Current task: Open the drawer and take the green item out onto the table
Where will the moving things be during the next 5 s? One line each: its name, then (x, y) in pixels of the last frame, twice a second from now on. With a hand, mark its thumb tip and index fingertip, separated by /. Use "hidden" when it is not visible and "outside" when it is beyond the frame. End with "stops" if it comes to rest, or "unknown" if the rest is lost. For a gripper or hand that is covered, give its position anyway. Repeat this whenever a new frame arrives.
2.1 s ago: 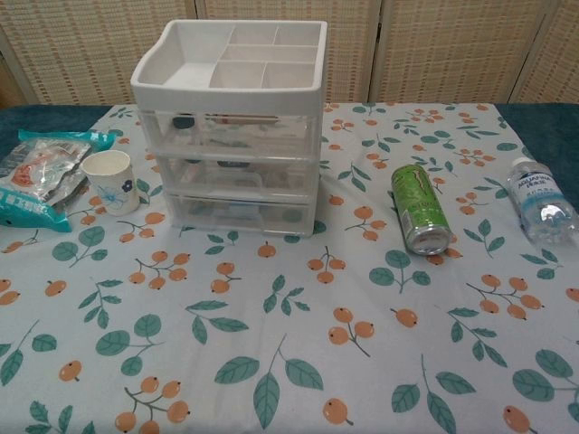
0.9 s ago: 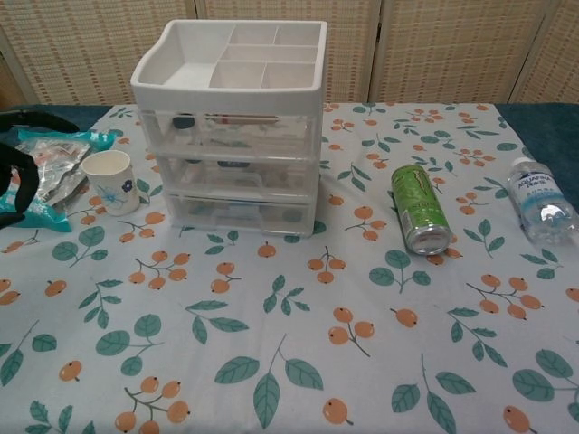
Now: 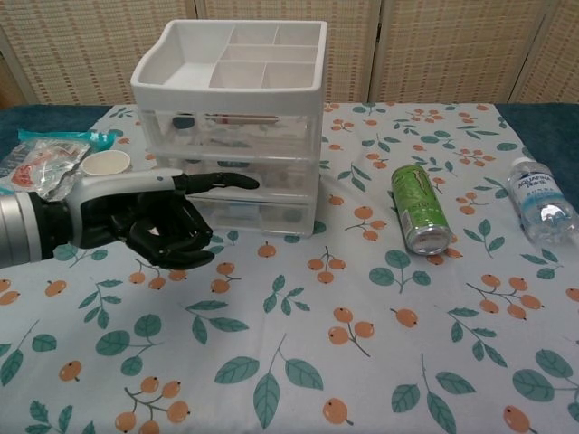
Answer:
clear plastic drawer: (240, 163) (240, 163) (240, 163) (241, 163) (242, 163) (242, 166) (240, 176) stops
silver and black robot hand: (213, 256)/(258, 185) (236, 253)/(266, 192) (231, 243)/(250, 187) (246, 243)/(260, 188) (251, 235)/(264, 187) (248, 232)/(264, 193) (242, 246)/(262, 205) (239, 256)/(260, 208) (223, 256)/(245, 206) (206, 250)/(232, 204) (190, 236)/(222, 194)

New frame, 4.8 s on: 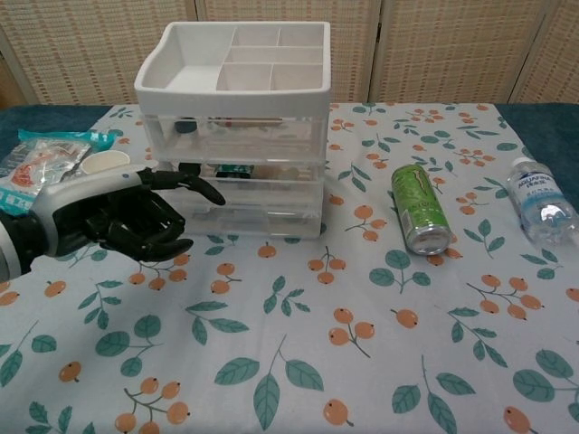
green toy tank: (235, 170) (235, 170) (235, 171) (233, 178) (233, 188) (236, 196) (239, 203) (242, 211) (238, 220) stops
clear plastic drawer: (241, 180) (241, 180) (241, 181) (241, 190) (243, 201) (246, 209) (250, 217) (252, 225) (245, 234) stops
white drawer organizer: (239, 128) (239, 128) (239, 128) (240, 128) (242, 129) (248, 131) (254, 134) (259, 137) stops
silver and black robot hand: (192, 242)/(223, 203) (188, 226)/(221, 182) (187, 222)/(222, 178) (189, 230)/(223, 196) (185, 247)/(221, 214) (185, 257)/(223, 224) (184, 267)/(226, 233) (182, 278)/(226, 244) (165, 274)/(226, 233) (185, 215)/(224, 186) (216, 214)/(260, 190)

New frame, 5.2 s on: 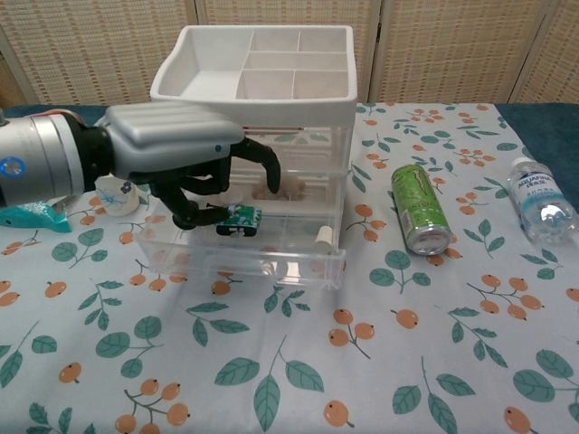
green toy tank: (238, 220) (238, 220) (238, 220) (237, 221) (234, 225) (241, 226) (241, 229) (242, 229) (242, 226) (241, 222) (225, 198)
silver and black robot hand: (228, 213)/(274, 192) (216, 218)/(270, 198) (211, 222)/(269, 204) (211, 223)/(263, 209) (213, 226)/(258, 215) (222, 227)/(263, 219) (222, 230)/(261, 222) (224, 231)/(264, 223) (223, 229)/(260, 222) (223, 223)/(259, 215) (205, 202)/(243, 188)

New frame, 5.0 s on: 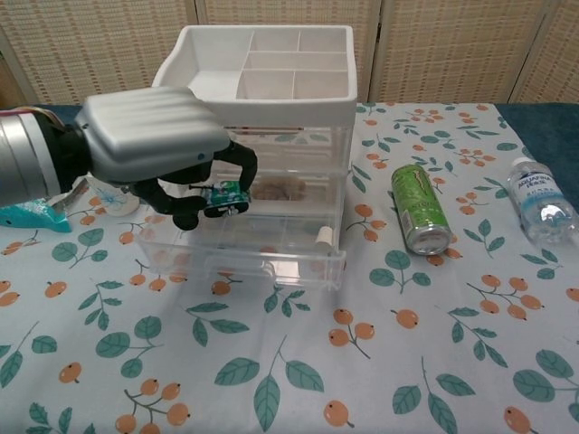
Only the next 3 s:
green toy tank: (225, 198) (165, 174) (105, 189) (85, 223) (94, 257) (108, 278) (108, 278)
silver and black robot hand: (205, 202)/(243, 188) (144, 180)/(181, 161) (84, 197)/(120, 175) (65, 229)/(100, 210) (65, 246)/(108, 220) (38, 212)/(81, 169) (0, 163)/(21, 112)

